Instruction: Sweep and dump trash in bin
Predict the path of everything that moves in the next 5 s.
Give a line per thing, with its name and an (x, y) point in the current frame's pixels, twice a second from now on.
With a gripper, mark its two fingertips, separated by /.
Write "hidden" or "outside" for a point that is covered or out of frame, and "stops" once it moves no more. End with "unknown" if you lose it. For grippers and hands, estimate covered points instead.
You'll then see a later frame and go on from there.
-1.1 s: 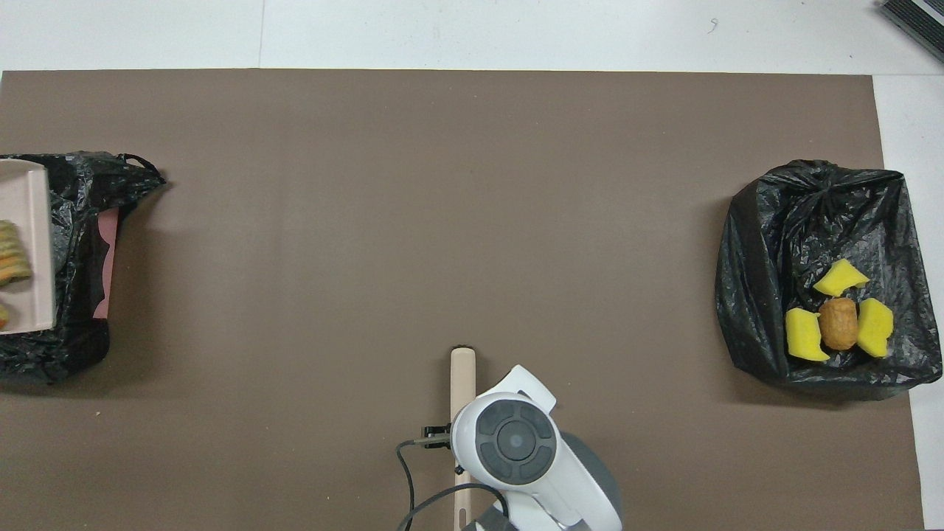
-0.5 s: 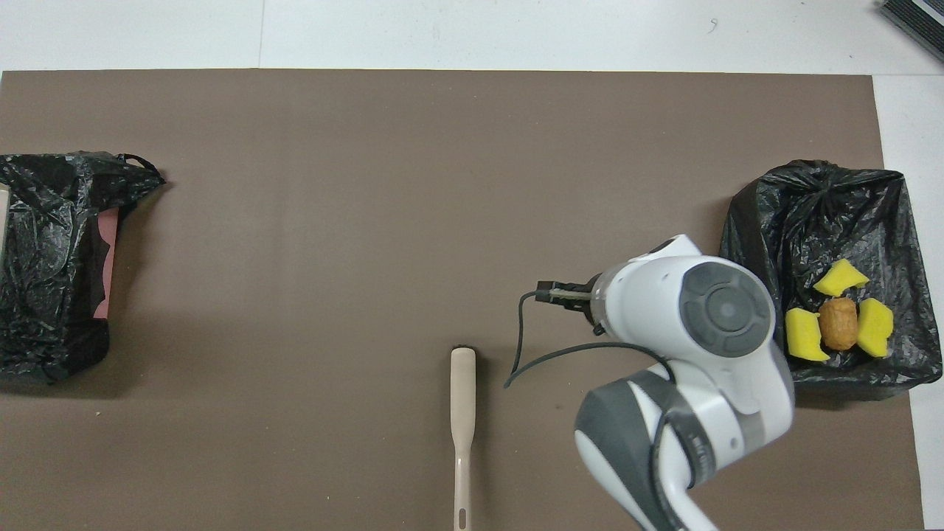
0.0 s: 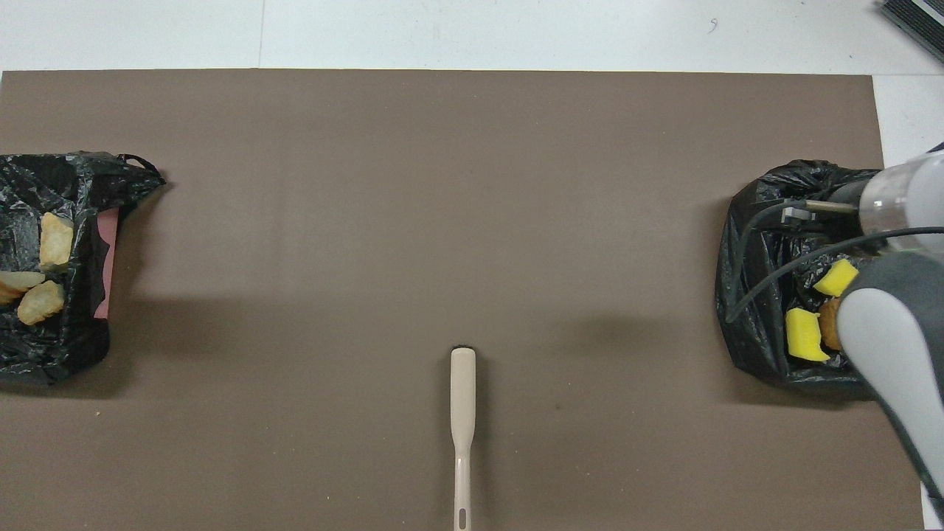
beige dustpan: hidden hidden (27, 214) (105, 209) (199, 213) (285, 215) (389, 207) (422, 201) (439, 195) (444, 201) (444, 202)
robot's left gripper: outside outside outside outside (150, 288)/(133, 272) (305, 300)/(285, 293) (392, 283)/(373, 280) (431, 273)/(412, 273) (456, 263)/(437, 265) (451, 246)/(396, 255) (355, 196)/(297, 206)
robot's right gripper: (824, 234)/(755, 223) (943, 257)/(861, 244) outside/(866, 257) outside/(902, 276) outside/(892, 279) outside/(882, 280) stops

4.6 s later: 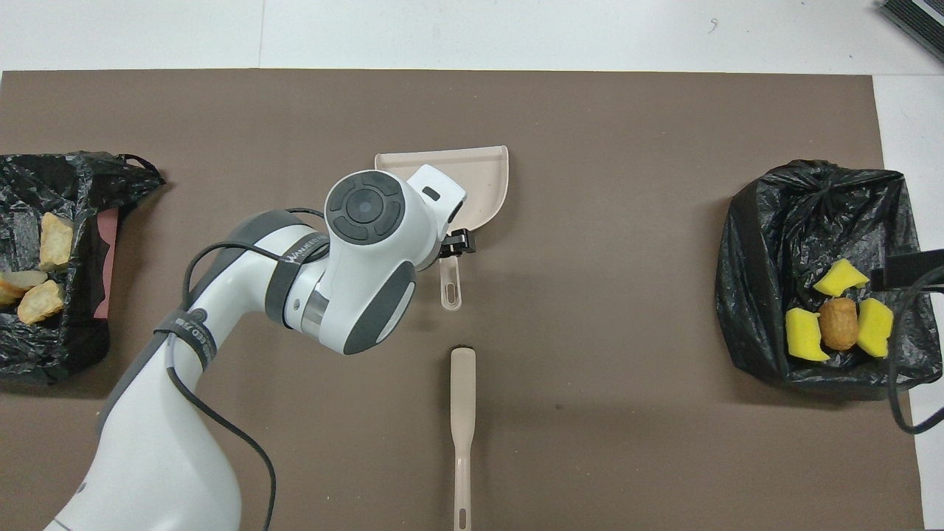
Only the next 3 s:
robot's left gripper: (441, 240)/(386, 250) (336, 189)/(277, 198) (217, 188)/(150, 187) (155, 223)/(79, 220) (114, 261)/(31, 258) stops

